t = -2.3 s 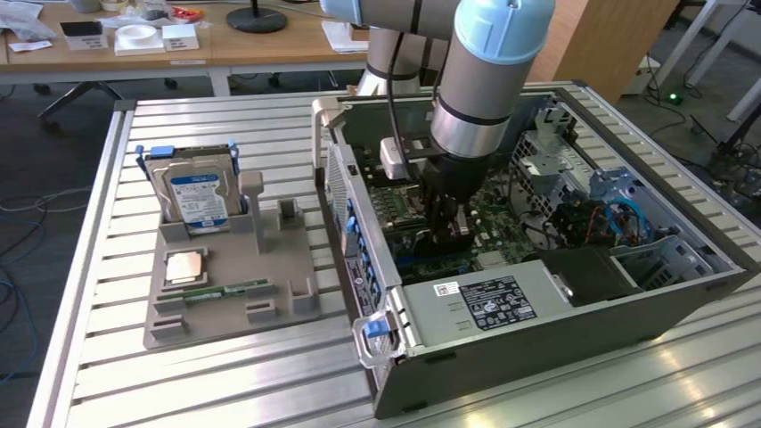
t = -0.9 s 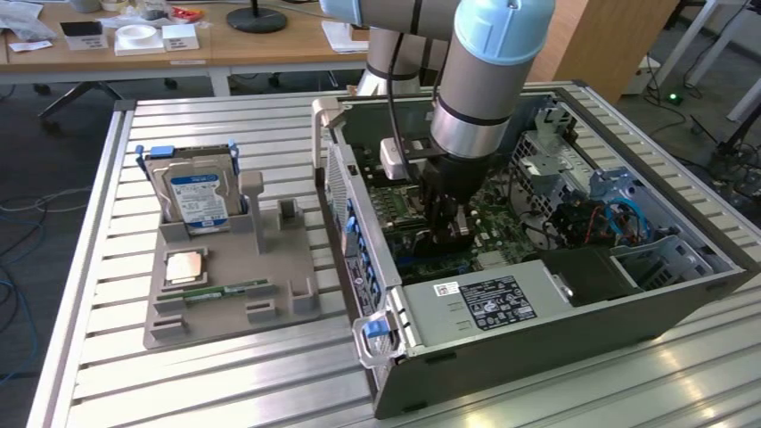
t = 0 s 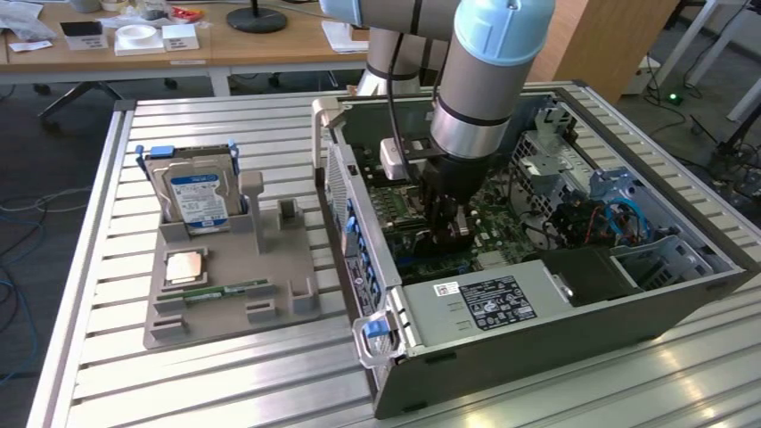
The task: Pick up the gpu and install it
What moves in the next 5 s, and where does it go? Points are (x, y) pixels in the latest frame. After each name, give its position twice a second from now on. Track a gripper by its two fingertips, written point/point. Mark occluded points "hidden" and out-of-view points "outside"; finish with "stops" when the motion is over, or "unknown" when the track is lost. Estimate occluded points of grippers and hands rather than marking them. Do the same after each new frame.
gripper: (440, 244)/(438, 235) (440, 246)/(437, 234) (442, 249)/(435, 229) (443, 246)/(433, 223) (444, 241)/(433, 216) (445, 235)/(433, 210) (445, 230)/(434, 205) (446, 224)/(436, 199) (447, 221)/(437, 197) stops

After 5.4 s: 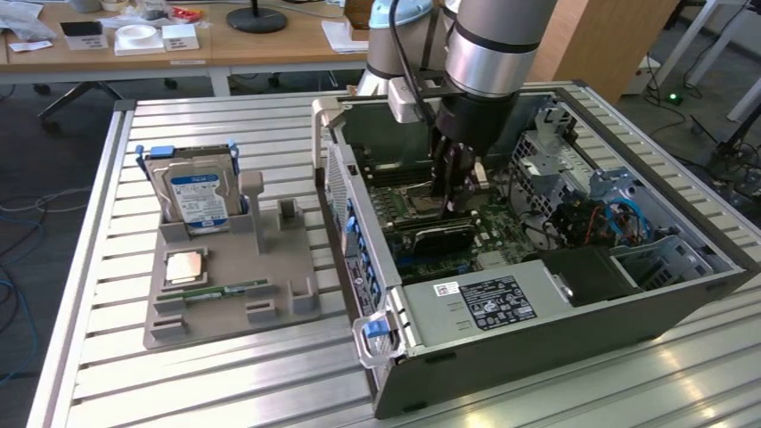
gripper: (447, 215)/(439, 195) (446, 213)/(439, 197) (445, 211)/(440, 199) (444, 209)/(441, 201) (442, 208)/(440, 202) (439, 208)/(437, 203) (437, 211)/(435, 206) (435, 214)/(433, 209) (434, 217)/(431, 212) stops

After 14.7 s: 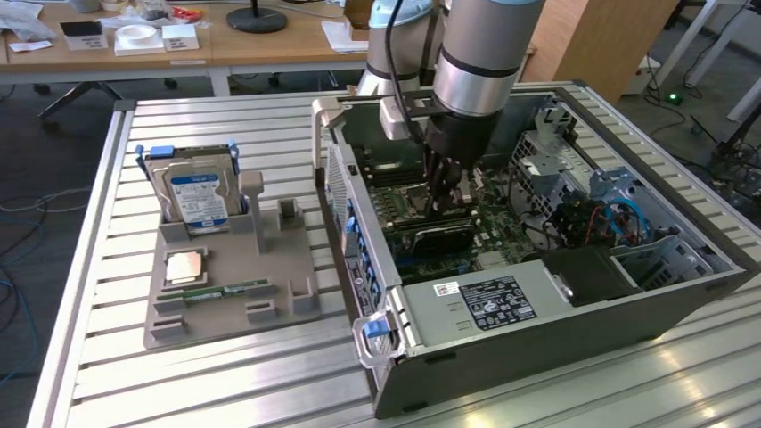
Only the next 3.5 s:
gripper: (433, 216)/(430, 212) (431, 217)/(428, 212) (429, 217)/(427, 212) (429, 215)/(427, 211) (432, 209)/(429, 204) (434, 203)/(432, 198) (436, 200)/(434, 195) (438, 197)/(435, 193)

